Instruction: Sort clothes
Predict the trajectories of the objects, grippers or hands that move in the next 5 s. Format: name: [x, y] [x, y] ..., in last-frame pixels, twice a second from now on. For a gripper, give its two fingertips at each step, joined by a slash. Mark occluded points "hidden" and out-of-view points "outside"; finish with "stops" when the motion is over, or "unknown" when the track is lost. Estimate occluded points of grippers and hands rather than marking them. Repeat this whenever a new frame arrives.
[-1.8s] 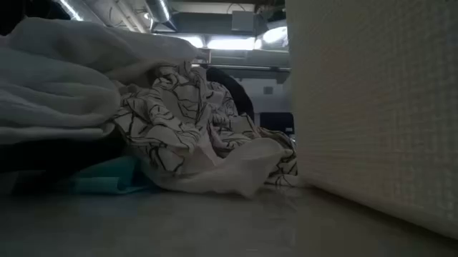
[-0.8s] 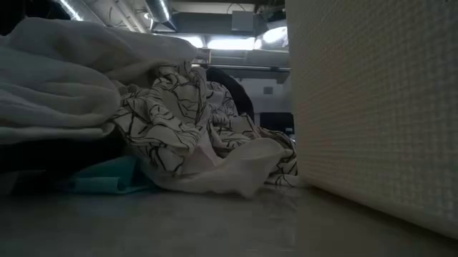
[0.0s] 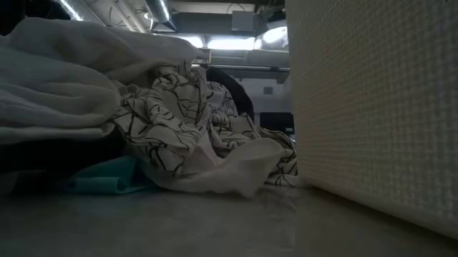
black garment: [223, 100] [223, 100] [223, 100] [223, 100] [223, 100] [223, 100] [224, 100] [226, 99] [229, 87] [232, 68] [237, 54]
robot's left gripper: [113, 54]/[113, 54] [115, 50]/[114, 50] [115, 31]/[115, 31] [120, 41]/[120, 41] [120, 49]/[120, 49] stops
robot's right gripper: [375, 29]/[375, 29] [376, 11]/[376, 10] outside outside [240, 12]/[240, 11] [220, 52]/[213, 43] [231, 85]/[218, 75] [231, 97]/[225, 92] [230, 58]/[230, 57] [240, 4]/[240, 4] outside

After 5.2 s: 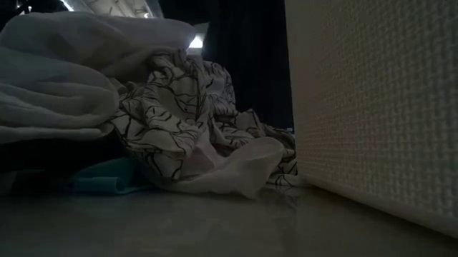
black garment: [240, 50] [263, 54] [228, 41] [230, 46] [226, 65] [224, 81] [226, 89] [229, 96] [230, 100] [231, 97] [237, 83]
robot's right gripper: outside outside outside outside outside [207, 33]/[210, 30] [226, 21]/[228, 18] [269, 49]/[262, 52] [252, 70]/[249, 70] [249, 88]/[249, 80] [248, 79]/[248, 78]

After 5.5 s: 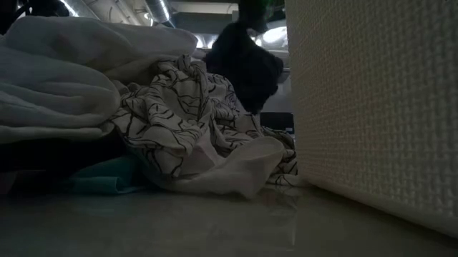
black garment: [242, 69] [215, 57] [188, 45] hidden hidden hidden hidden hidden hidden [198, 77] [198, 77]
white garment: [104, 90] [104, 90] [104, 90] [104, 90] [104, 90] [104, 90] [103, 92] [103, 93] [104, 100] [109, 102] [119, 88]
white garment with black line pattern: [197, 122] [197, 122] [197, 122] [197, 122] [197, 122] [197, 122] [197, 123] [197, 124] [198, 127] [202, 128] [208, 120]
robot's left gripper: [121, 54]/[121, 54] [121, 53]/[121, 53] [121, 53]/[121, 53] [121, 53]/[121, 53] [121, 55]/[121, 55] [121, 55]/[121, 55] [121, 55]/[121, 55] [121, 62]/[121, 62] stops
robot's right gripper: [239, 22]/[239, 21] outside outside [190, 55]/[190, 54] [192, 66]/[195, 57] [199, 24]/[199, 15] outside [133, 0]/outside [133, 82]/[133, 68] [145, 82]/[145, 81] outside

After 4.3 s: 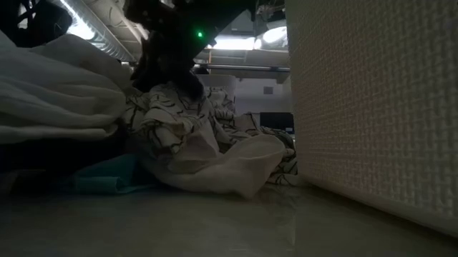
white garment: [106, 109] [114, 93] [125, 80] [157, 71] [200, 57] [236, 57] [271, 57] [281, 54] [275, 51] [268, 54] [261, 57]
white garment with black line pattern: [200, 131] [204, 124] [215, 114] [265, 132] [269, 136] [267, 137] [265, 138] [264, 140] [263, 141] [263, 143] [262, 145]
robot's right gripper: [137, 88]/[136, 83] [145, 14]/[145, 13] outside outside outside outside outside outside outside outside outside

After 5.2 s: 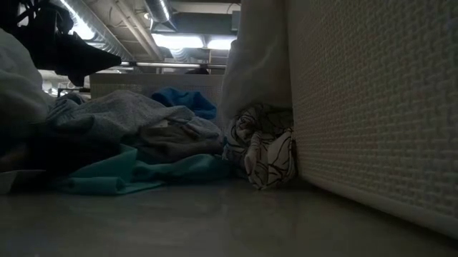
white garment: [261, 57] [261, 57] [261, 57] [261, 57] [261, 57] [261, 57] [261, 57] [261, 57] [261, 57] [265, 53] [273, 40]
robot's right gripper: outside outside [321, 27]/[299, 40] [320, 58]/[292, 73] [308, 62]/[296, 69] [288, 23]/[271, 41] outside/[263, 16] [299, 34]/[284, 60] [289, 54]/[287, 55] [279, 5]/[279, 5] outside

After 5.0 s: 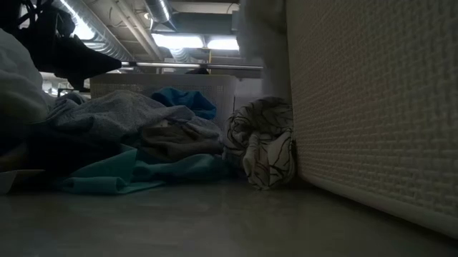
white garment: [273, 39] [280, 36] [286, 25] hidden hidden hidden hidden hidden hidden hidden hidden
robot's left gripper: [121, 64]/[121, 64] [121, 64]/[121, 64] [121, 60]/[121, 60] [121, 55]/[121, 55] stops
robot's right gripper: outside outside outside outside outside outside outside/[363, 0] outside outside outside outside

